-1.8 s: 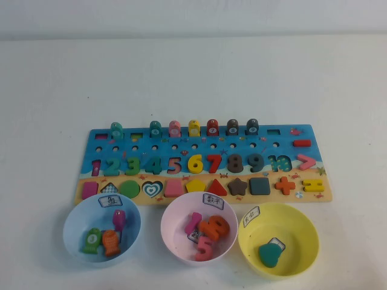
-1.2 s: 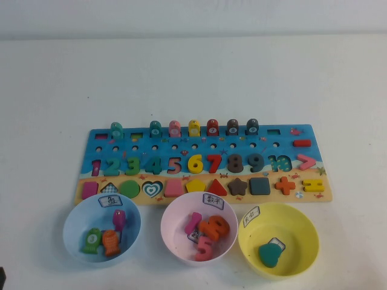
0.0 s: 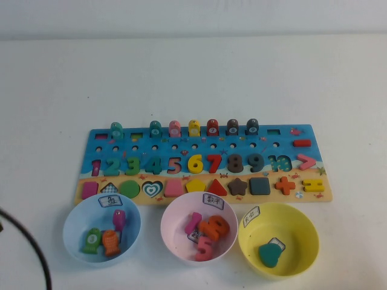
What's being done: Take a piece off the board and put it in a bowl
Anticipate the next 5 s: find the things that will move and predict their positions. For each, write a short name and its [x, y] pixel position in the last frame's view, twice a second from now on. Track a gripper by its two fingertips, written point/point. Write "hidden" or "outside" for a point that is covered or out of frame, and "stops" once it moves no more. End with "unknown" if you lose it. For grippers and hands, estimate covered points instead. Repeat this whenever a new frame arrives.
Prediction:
robot's left gripper: outside [10, 127]/[10, 127] [64, 149]/[64, 149] [86, 174]/[86, 174] [72, 195]/[72, 195] [71, 173]/[87, 177] [78, 186]/[96, 189] [80, 185]/[98, 189] [79, 183]/[98, 186] [81, 189]/[99, 191] [86, 190]/[96, 191]

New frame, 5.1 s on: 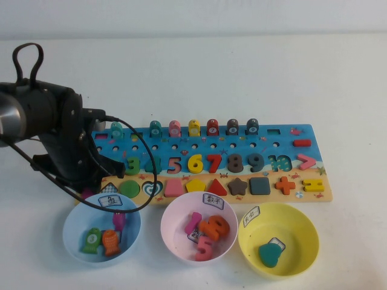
magenta rectangular block: [90, 190] [90, 190] [91, 190] [91, 190] [85, 183] [79, 176] hidden hidden hidden [271, 232] [272, 232]
robot's left gripper: [86, 190]/[96, 191] [86, 189]/[96, 190] [86, 189]/[97, 190] [86, 189]/[96, 190] [81, 184]/[92, 185] [76, 177]/[87, 178] [106, 171]/[117, 175] [208, 191]/[218, 198] [277, 228]/[288, 240] [268, 192]/[273, 197] [204, 153]/[204, 154]

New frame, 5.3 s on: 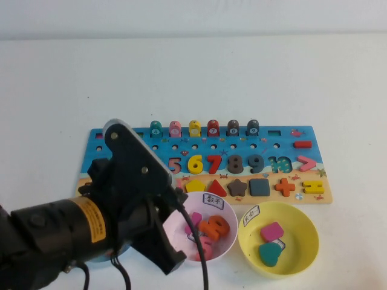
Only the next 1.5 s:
robot's left gripper: [180, 198]/[180, 198] [120, 194]/[120, 194] [15, 246]/[15, 246] outside

